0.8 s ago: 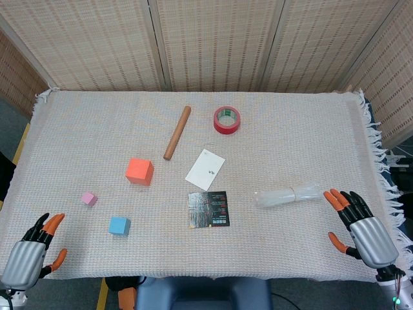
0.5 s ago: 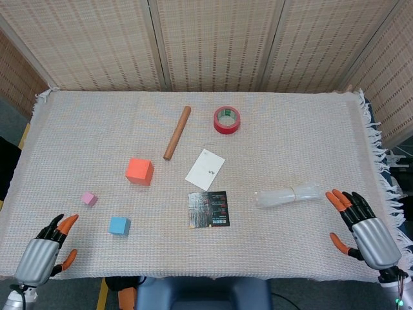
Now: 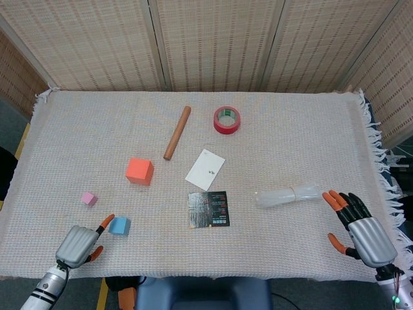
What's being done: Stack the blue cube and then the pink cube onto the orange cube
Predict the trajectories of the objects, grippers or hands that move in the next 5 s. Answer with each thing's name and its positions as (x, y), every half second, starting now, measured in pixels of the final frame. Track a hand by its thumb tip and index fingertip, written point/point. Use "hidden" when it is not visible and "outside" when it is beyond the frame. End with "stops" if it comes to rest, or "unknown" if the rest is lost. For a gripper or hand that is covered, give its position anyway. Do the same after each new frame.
blue cube: (119, 226) (121, 225) (122, 217) (126, 184) (138, 170) (139, 166) stops
left robot hand: (102, 247)/(114, 215) (109, 238)/(119, 214) (116, 224)/(123, 206) (120, 192)/(127, 173) (132, 177)/(141, 159) (133, 172)/(142, 154) (132, 172)/(142, 153) (132, 172)/(143, 152) (114, 194)/(125, 171) (98, 209)/(109, 186) (92, 209)/(101, 191)
right robot hand: (328, 234)/(323, 193) (330, 235)/(323, 194) (331, 235)/(324, 195) (332, 232)/(326, 191) (336, 228)/(331, 188) (339, 226)/(335, 186) (339, 226)/(335, 186) (338, 226)/(334, 186) (336, 229)/(331, 188) (333, 233)/(327, 192) (332, 235)/(325, 194)

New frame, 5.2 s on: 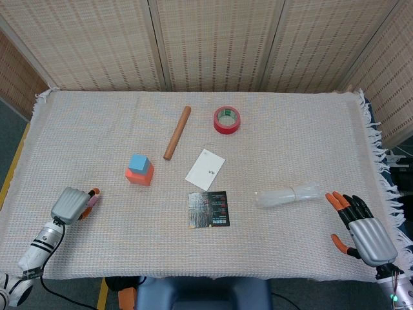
pink cube: (91, 200) (90, 198) (96, 200) (101, 195) (101, 185) hidden hidden hidden hidden hidden hidden
left robot hand: (91, 207)/(99, 191) (88, 204)/(94, 189) (94, 205)/(100, 191) (99, 201)/(106, 185) (108, 188)/(115, 170) (136, 172)/(143, 158) (138, 165)/(146, 149) (138, 163)/(146, 147) (138, 163)/(146, 147) (137, 163)/(146, 145) (138, 169)/(148, 146)
right robot hand: (332, 235)/(326, 194) (331, 236)/(324, 196) (330, 238)/(322, 197) (329, 241)/(320, 200) (333, 240)/(325, 198) (347, 230)/(345, 187) (346, 230)/(342, 187) (345, 231)/(341, 188) stops

